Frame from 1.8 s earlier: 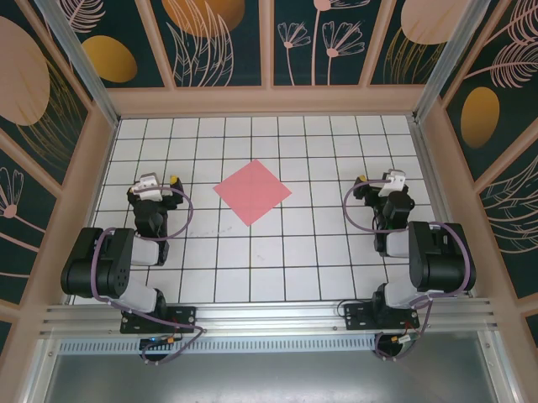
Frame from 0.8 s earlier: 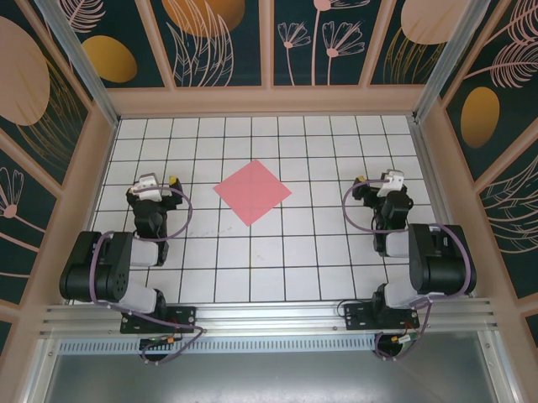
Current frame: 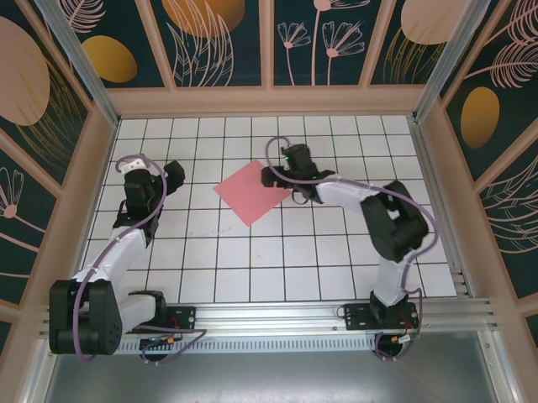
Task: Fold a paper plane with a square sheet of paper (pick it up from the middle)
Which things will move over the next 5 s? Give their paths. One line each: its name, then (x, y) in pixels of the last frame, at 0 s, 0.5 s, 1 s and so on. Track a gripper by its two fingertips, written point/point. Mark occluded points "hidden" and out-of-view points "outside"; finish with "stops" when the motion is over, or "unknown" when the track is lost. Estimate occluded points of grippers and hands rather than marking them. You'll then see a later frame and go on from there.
pink sheet of paper: (253, 191) (253, 191) (283, 214) (295, 222) (295, 222) (295, 222) (292, 220) (274, 215) (278, 215) (286, 215) (291, 214)
robot's left gripper: (149, 179)/(173, 165) (153, 185)/(177, 171) (160, 188)/(182, 174) (167, 188)/(187, 173) (167, 188)/(187, 173) (167, 188)/(187, 173) (169, 190)/(189, 175) (189, 201)/(206, 187) (210, 203)/(227, 192) (224, 204)/(240, 194) (247, 201)/(262, 194)
robot's right gripper: (267, 174)/(291, 173) (247, 189)/(269, 188) (282, 219)/(305, 220) (284, 211)/(312, 209) (283, 220)/(311, 215) (283, 222)/(310, 216) (287, 219)/(304, 216) (266, 210)/(274, 212) (278, 209)/(291, 211) (285, 209)/(304, 212) (296, 208)/(311, 210)

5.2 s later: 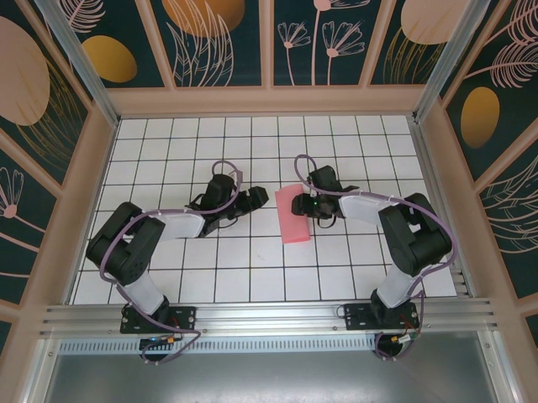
robot's left gripper: (252, 202)/(266, 195) (253, 200)/(267, 192) (259, 198)/(270, 192) (266, 198)/(274, 193) (275, 199)/(279, 197) (280, 200)/(282, 199) (281, 202)/(282, 201) stops
robot's right gripper: (296, 208)/(311, 210) (295, 210)/(311, 211) (294, 212)/(311, 212) (294, 213)/(311, 212) (294, 213)/(311, 212) (294, 213)/(311, 212) (294, 214)/(311, 213) (294, 214)/(311, 213) (293, 214)/(311, 213) (293, 212)/(310, 211) (290, 200)/(303, 202)

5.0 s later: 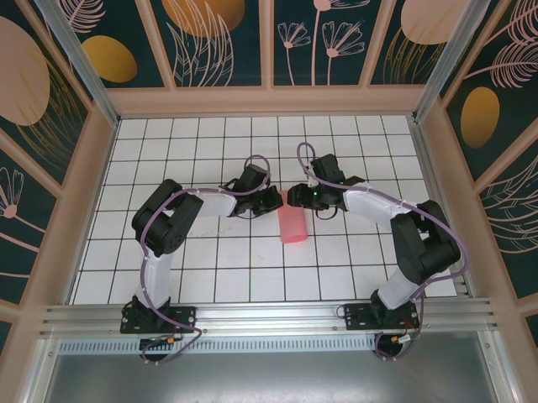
robot's right gripper: (290, 200)/(303, 202) (291, 215)/(294, 215) (297, 219)/(300, 219) (309, 221)/(312, 222) (297, 228)/(299, 229) (310, 235)/(311, 235) (303, 201)/(303, 202) (298, 205)/(298, 205) (315, 198)/(316, 198) (296, 195)/(296, 196) (306, 187)/(306, 187)

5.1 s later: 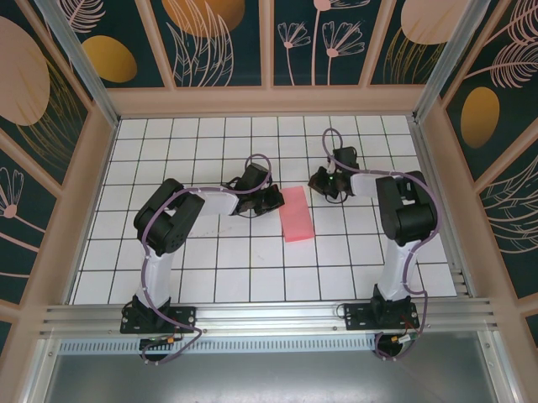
pink sheet of paper: (295, 215) (295, 215) (295, 215) (294, 215) (292, 214) (286, 213) (280, 211) (271, 207) (261, 201) (264, 204) (271, 206)
robot's left gripper: (280, 204)/(281, 204) (281, 204)/(281, 203) (280, 204)/(281, 203) (280, 204)/(281, 203) (279, 200)/(283, 199) (268, 194)/(275, 191) (253, 204)/(260, 202) (226, 211)/(236, 207) (204, 213)/(228, 199) (215, 207)/(238, 196) (253, 210)/(264, 205)
robot's right gripper: (310, 184)/(310, 185) (296, 207)/(297, 207) (305, 221)/(305, 222) (312, 236)/(312, 236) (313, 235)/(314, 235) (306, 233)/(306, 233) (292, 235)/(293, 236) (261, 223)/(261, 224) (264, 189)/(267, 190) (272, 187)/(273, 188) (283, 199)/(286, 201)

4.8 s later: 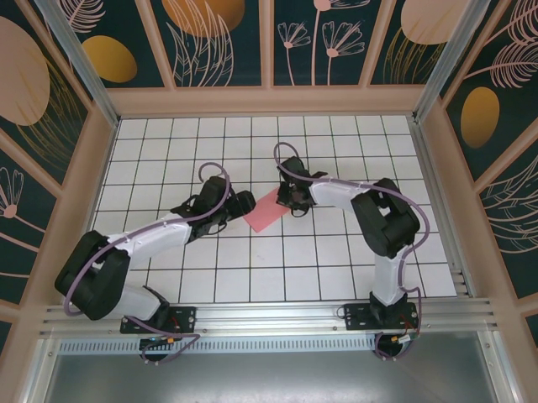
robot's left gripper: (234, 207)/(251, 200) (264, 211)/(266, 209) (267, 214)/(268, 214) (270, 220)/(270, 220) (270, 222)/(270, 221) (269, 223)/(270, 223) (268, 223)/(269, 223) (268, 224)/(269, 223) (268, 224)/(268, 223) (277, 210)/(278, 210) (276, 217)/(277, 217)
robot's right gripper: (285, 200)/(288, 201) (282, 212)/(283, 212) (277, 215)/(278, 215) (277, 215)/(277, 215) (277, 216)/(277, 216) (277, 216)/(277, 216) (291, 206)/(291, 206) (303, 196)/(303, 196) (289, 207)/(289, 208) stops

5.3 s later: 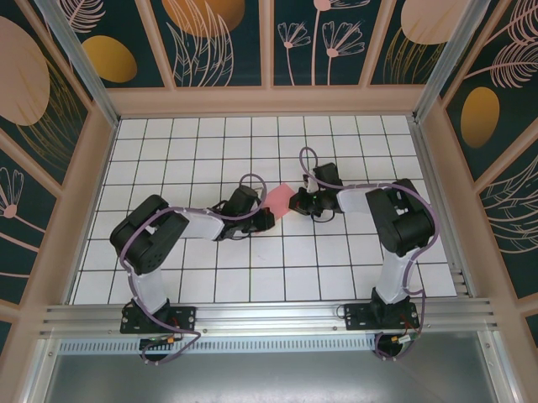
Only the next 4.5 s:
robot's left gripper: (273, 222)/(273, 222) (267, 230)/(267, 230) (265, 232)/(266, 232) (268, 221)/(268, 221) stops
robot's right gripper: (290, 207)/(290, 207) (289, 207)/(290, 207) (289, 207)/(290, 207) (289, 208)/(289, 208) (289, 207)/(289, 208) (289, 207)/(289, 207) (296, 202)/(296, 202) (298, 201)/(299, 202) (292, 205)/(293, 205) (308, 189)/(308, 189)

